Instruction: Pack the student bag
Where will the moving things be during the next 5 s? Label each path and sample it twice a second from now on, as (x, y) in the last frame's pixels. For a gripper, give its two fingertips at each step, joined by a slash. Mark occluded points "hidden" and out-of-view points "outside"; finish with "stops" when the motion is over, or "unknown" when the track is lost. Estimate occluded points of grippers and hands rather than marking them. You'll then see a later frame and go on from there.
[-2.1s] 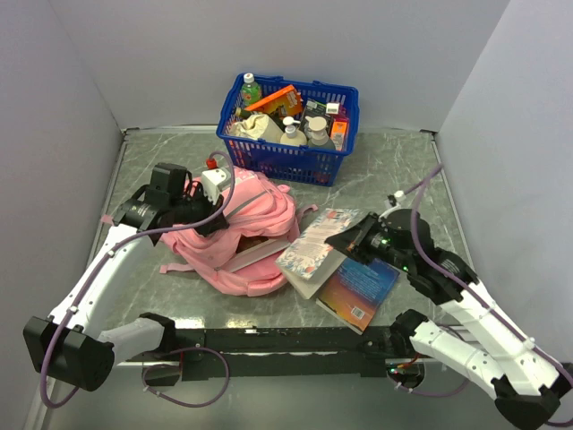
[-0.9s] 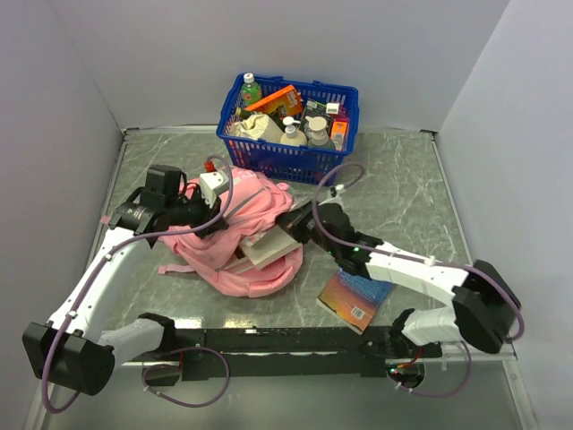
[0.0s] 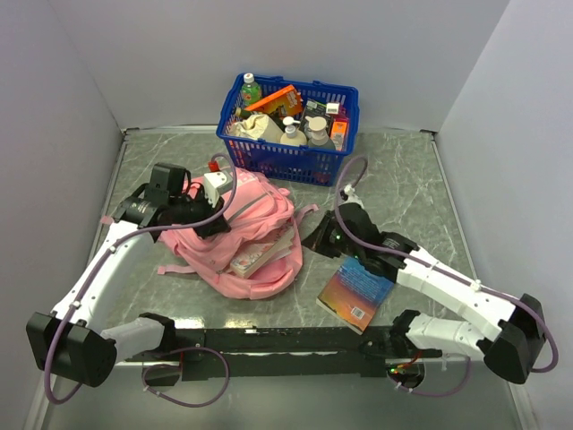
blue and orange book: (358, 289) (358, 289) (358, 289) (358, 289) (353, 284) (337, 269) (324, 263) (326, 319) (299, 300) (266, 287) (255, 282)
robot's left gripper: (229, 227)/(229, 227) (229, 227)/(229, 227) (230, 228)/(230, 228) (230, 229)/(230, 229) (230, 230)/(230, 230) (230, 230)/(230, 230) (230, 230)/(230, 230) (224, 223)/(224, 223) (223, 226)/(223, 226) (223, 230)/(223, 230) (220, 233)/(220, 233)
robot's right gripper: (303, 242)/(303, 242) (356, 280)/(368, 288) (345, 261)/(362, 271) (337, 271)/(353, 277) (341, 275)/(341, 275) (341, 271)/(341, 271) (342, 240)/(342, 240) (333, 297)/(333, 297) (300, 277)/(300, 277) (267, 255)/(267, 255) (259, 259)/(259, 259)

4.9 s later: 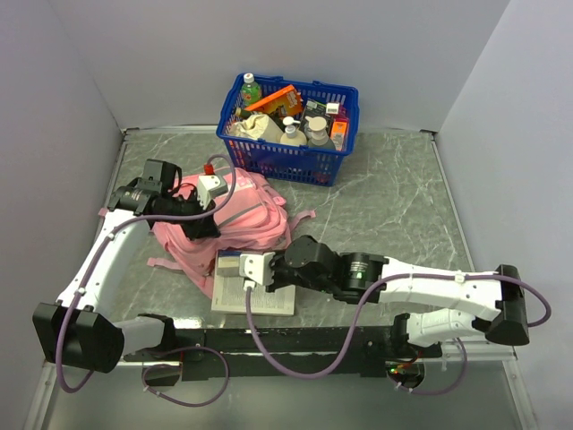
blue and orange book: (254, 282) (255, 282) (277, 272) (279, 262) (268, 257) (273, 263) (288, 274) (289, 275) (287, 274) (277, 270) (257, 259)
robot's right gripper: (262, 257)/(262, 257) (260, 277)/(260, 277) (282, 295)/(282, 295) (281, 272)/(281, 272) (247, 255)/(247, 255) (231, 285)/(232, 257) (277, 252)/(299, 238) (325, 278)/(345, 282) (309, 278)/(323, 283) (305, 269)/(313, 272) (286, 235)/(290, 236)

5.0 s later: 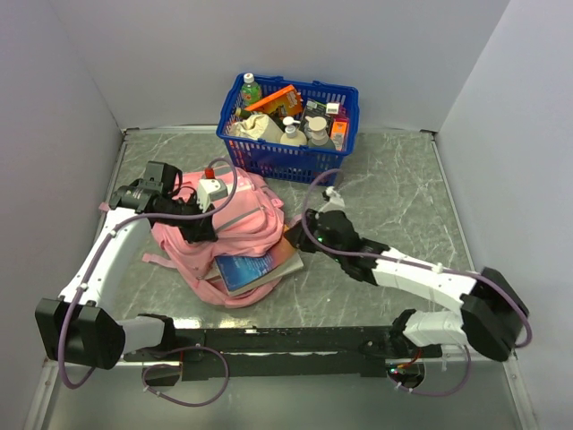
pink backpack: (221, 236) (215, 236) (213, 236) (213, 236) (213, 236) (212, 235) (211, 234) (207, 232) (213, 234) stops
blue and orange book: (256, 259) (247, 255) (248, 257) (249, 257) (249, 257) (245, 253) (235, 244) (225, 237) (232, 240) stops
robot's right gripper: (284, 234)/(288, 235) (266, 226)/(278, 227) (267, 236)/(286, 238) (286, 244)/(295, 244) (302, 264)/(302, 264) (280, 252)/(280, 252) (254, 238)/(254, 238) (246, 245)/(246, 245) (229, 268)/(229, 268) (246, 271)/(246, 271) (217, 269)/(217, 269)

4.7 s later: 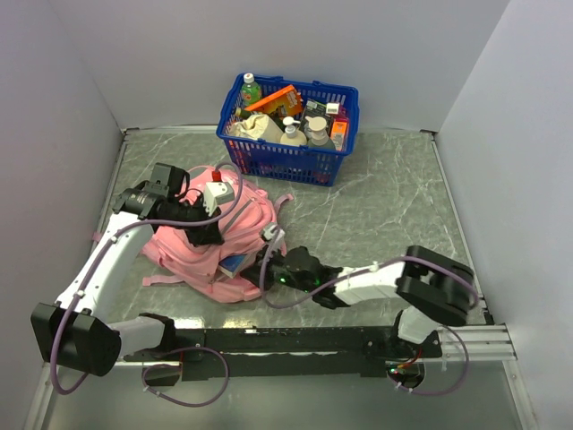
pink backpack: (214, 235) (216, 235) (217, 235) (217, 235) (217, 235) (226, 238) (248, 245) (245, 245) (245, 245) (241, 244) (227, 242)
floral-cover book: hidden hidden (232, 254) (232, 254) (233, 254) (242, 257) (262, 263) hidden hidden hidden hidden
blue and orange book: (234, 241) (230, 240) (228, 240) (228, 240) (228, 240) hidden (256, 251) hidden hidden hidden hidden
robot's left gripper: (224, 241)/(224, 241) (224, 242)/(224, 242) (224, 243)/(224, 243) (223, 243)/(223, 243) (223, 242)/(223, 243) (224, 237)/(229, 248) (225, 235)/(231, 249) (220, 213)/(230, 234) (243, 211)/(247, 225) (251, 229)/(254, 239) (250, 242)/(252, 251)
robot's right gripper: (240, 272)/(240, 272) (204, 273)/(209, 267) (260, 274)/(267, 268) (251, 264)/(257, 260) (246, 252)/(252, 249) (254, 245)/(254, 245) (252, 248)/(252, 248) (261, 275)/(269, 271) (314, 270)/(314, 270) (301, 253)/(301, 253) (271, 249)/(271, 249)

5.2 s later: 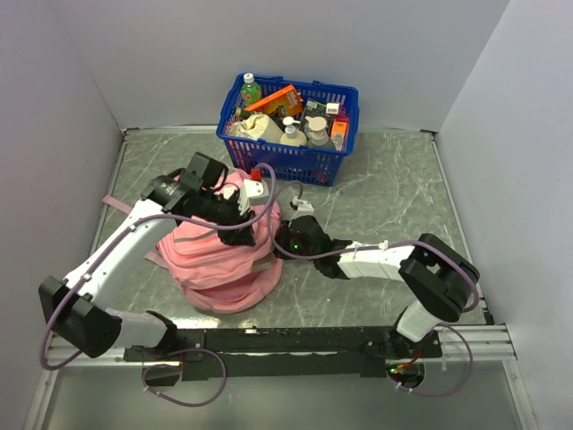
pink backpack: (221, 242) (216, 239) (214, 238) (233, 239) (244, 240) (244, 239) (250, 237) (263, 235) (268, 235) (273, 235) (278, 235)
robot's left gripper: (254, 235)/(256, 245) (249, 249)/(251, 259) (244, 255)/(245, 265) (232, 229)/(235, 238) (198, 237)/(201, 247) (195, 226)/(200, 251) (204, 231)/(207, 245) (227, 236)/(228, 247) (244, 235)/(245, 245) (245, 236)/(247, 248) (243, 233)/(246, 252)
robot's right gripper: (269, 246)/(272, 246) (269, 238)/(282, 238) (272, 240)/(274, 240) (302, 235)/(309, 235) (277, 269)/(287, 264) (252, 317)/(264, 300) (273, 297)/(273, 297) (322, 276)/(324, 275) (300, 294)/(319, 288) (287, 296)/(302, 294) (294, 293)/(300, 293)

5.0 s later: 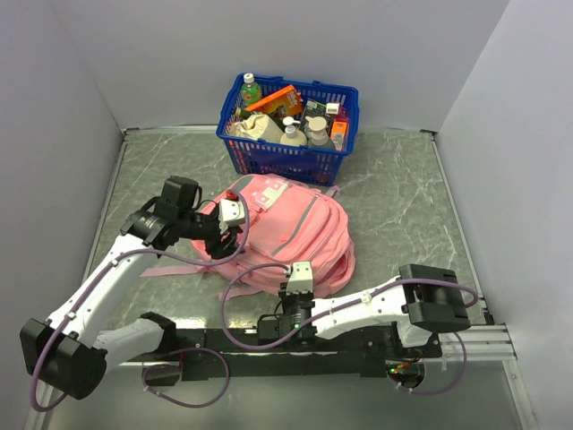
robot's left gripper: (243, 233)/(246, 251) (263, 247)/(261, 279) (274, 263)/(269, 294) (274, 263)/(272, 289) (277, 267)/(277, 267) (272, 267)/(272, 267) (272, 267)/(272, 267) (271, 267)/(271, 267) (271, 267)/(271, 267) (269, 268)/(269, 268) (266, 270)/(266, 270)
robot's right gripper: (292, 293)/(300, 293) (304, 297)/(304, 297) (302, 299)/(302, 299) (304, 299)/(304, 299) (313, 298)/(313, 298) (328, 293)/(328, 293) (288, 294)/(312, 290) (295, 291)/(304, 290) (301, 293)/(303, 293) (319, 294)/(319, 294) (313, 297)/(326, 295)

